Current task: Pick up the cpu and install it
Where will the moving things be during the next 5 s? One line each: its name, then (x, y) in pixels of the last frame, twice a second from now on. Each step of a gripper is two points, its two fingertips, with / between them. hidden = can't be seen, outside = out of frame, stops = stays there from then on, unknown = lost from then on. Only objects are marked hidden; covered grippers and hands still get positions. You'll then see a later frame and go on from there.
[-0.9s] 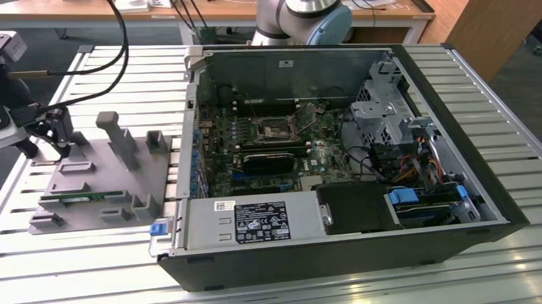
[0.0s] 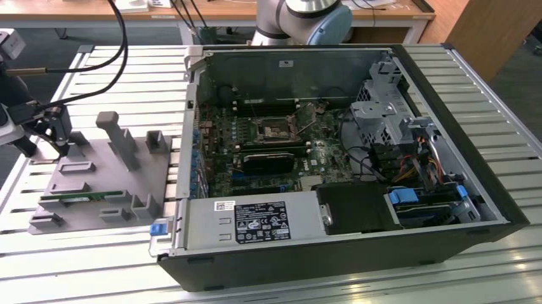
silver square CPU: (45, 155) (44, 153) (43, 152) (41, 149) (39, 148) (37, 146) (36, 145) (35, 144) (33, 142) (29, 137) (22, 130)
gripper: (64, 159)/(35, 160) (64, 158)/(35, 159) (63, 157)/(34, 158) (61, 155)/(32, 156) (59, 153)/(29, 154) (58, 152)/(28, 153) (57, 151)/(27, 152) (56, 150)/(26, 151) (54, 148)/(24, 149) (51, 144)/(20, 145) (45, 138)/(13, 138)

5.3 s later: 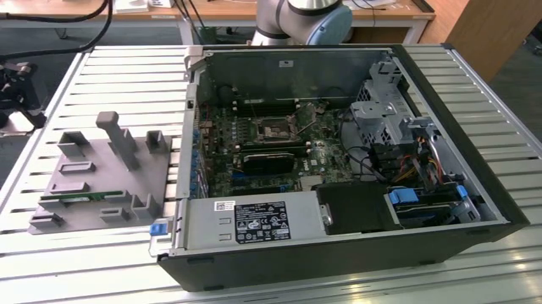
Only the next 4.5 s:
silver square CPU: (17, 125) (5, 111) hidden hidden hidden hidden (3, 83) (15, 83) (25, 83) (42, 82)
gripper: (41, 133)/(9, 134) (28, 118)/outside (20, 109)/outside (11, 99)/outside (6, 92)/outside (15, 92)/outside (25, 92)/outside (39, 91)/(1, 92) (52, 91)/(15, 91) (69, 91)/(32, 91)

